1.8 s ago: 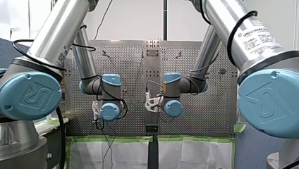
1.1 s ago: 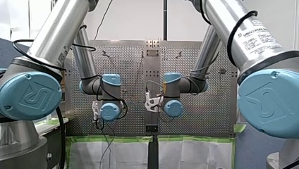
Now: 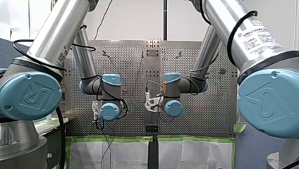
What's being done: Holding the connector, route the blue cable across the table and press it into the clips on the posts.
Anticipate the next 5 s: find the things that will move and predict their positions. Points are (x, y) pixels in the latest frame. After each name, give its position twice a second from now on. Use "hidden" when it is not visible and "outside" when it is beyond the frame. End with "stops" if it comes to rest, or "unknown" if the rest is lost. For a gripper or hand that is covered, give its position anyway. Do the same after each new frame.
thin blue cable with connector: (108, 141) (108, 141) (108, 141) (108, 141) (108, 141) (108, 143) (108, 143) (108, 143) (107, 141) (105, 136) (103, 132)
robot's left gripper: (122, 102) (122, 102) (122, 102) (122, 102) (122, 102) (122, 107) (122, 107) (122, 107) (122, 103) (116, 97) (112, 85)
robot's right gripper: (160, 101) (160, 101) (160, 101) (160, 101) (160, 101) (160, 101) (159, 103) (159, 108) (155, 105) (148, 87) (142, 79)

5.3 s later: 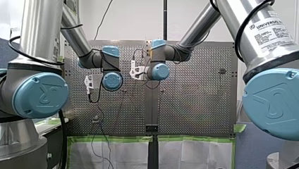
thin blue cable with connector: (101, 129) (100, 122) (98, 118) (96, 118) (97, 117) (96, 115) (95, 116) (94, 116) (94, 117) (95, 117) (96, 119)
robot's left gripper: (109, 79) (106, 66) (101, 55) (97, 56) (97, 53) (97, 50) (95, 51) (93, 53) (93, 54) (94, 53) (94, 59)
robot's right gripper: (141, 76) (137, 69) (133, 70) (131, 63) (129, 59) (128, 53) (126, 47) (124, 48) (125, 54) (127, 53) (128, 53)

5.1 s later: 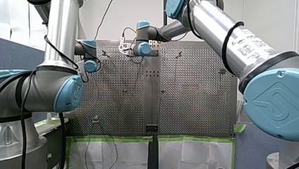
thin blue cable with connector: (97, 119) (100, 119) (100, 117) (99, 116) (100, 113) (100, 114) (100, 114) stops
robot's left gripper: (94, 60) (93, 61) (94, 62) (95, 62) (96, 55) (102, 53) (107, 52) (110, 55) stops
robot's right gripper: (128, 53) (128, 56) (129, 60) (130, 61) (131, 61) (131, 61) (131, 61) (132, 61) stops

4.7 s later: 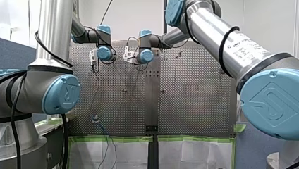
thin blue cable with connector: (100, 116) (101, 117) (101, 118) (102, 120) (103, 121) (102, 121) (103, 123) (104, 126) (105, 129) (104, 126) (102, 121)
robot's left gripper: (112, 55) (112, 55) (112, 60) (112, 67) (112, 69) (111, 69) (110, 73) (111, 81) (113, 89) (114, 90) (114, 94)
robot's right gripper: (133, 62) (133, 62) (134, 64) (134, 68) (135, 73) (135, 74) (136, 72) (134, 74) (136, 82) (142, 98) (145, 95)

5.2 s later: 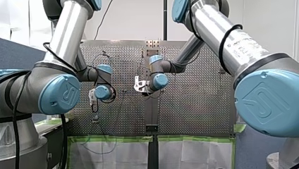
thin blue cable with connector: (101, 119) (101, 116) (101, 114) (101, 113) (101, 113) (101, 113) (102, 114) (102, 112) (103, 110) stops
robot's left gripper: (113, 93) (114, 90) (116, 88) (114, 93) (115, 90) (112, 90) (119, 86) (131, 86) (134, 90) (135, 88) (136, 96)
robot's right gripper: (144, 93) (146, 91) (150, 89) (152, 88) stops

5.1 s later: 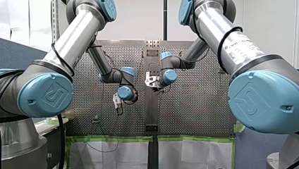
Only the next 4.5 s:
thin blue cable with connector: (103, 109) (103, 109) (103, 108) (104, 104) (104, 99) (105, 93) (106, 89) (107, 88) stops
robot's left gripper: (136, 96) (136, 95) (136, 88) (135, 79) (133, 67) (131, 53) (135, 54) (134, 54) (134, 60) (133, 61)
robot's right gripper: (154, 88) (154, 88) (154, 80) (154, 71) (154, 59) (155, 44) (156, 48) (158, 50) (161, 51) (165, 55)

